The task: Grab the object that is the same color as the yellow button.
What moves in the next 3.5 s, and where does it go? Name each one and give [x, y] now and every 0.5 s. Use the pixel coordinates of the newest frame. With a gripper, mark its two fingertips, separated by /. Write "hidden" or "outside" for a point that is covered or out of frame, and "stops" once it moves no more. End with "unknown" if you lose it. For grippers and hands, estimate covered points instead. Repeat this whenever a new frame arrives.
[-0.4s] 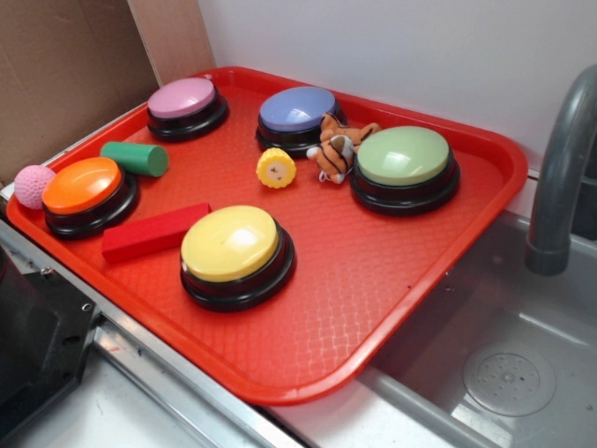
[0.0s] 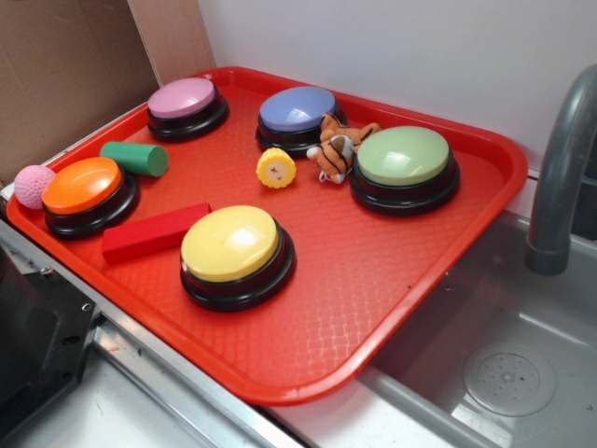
yellow toy corn: [276, 168] [276, 168] [276, 168] [273, 169] [267, 171] [267, 172] [261, 172] [236, 117]
plush tiger: [340, 148] [340, 148] [340, 148] [341, 150] [342, 152] [345, 156] [340, 159] [334, 170]
robot's right gripper: outside [51, 6]/[124, 11] [154, 52]/[234, 44] [226, 127]/[296, 114] [238, 178]/[306, 166] [243, 195]/[309, 181] [243, 192]/[295, 183] [213, 114]/[270, 118]

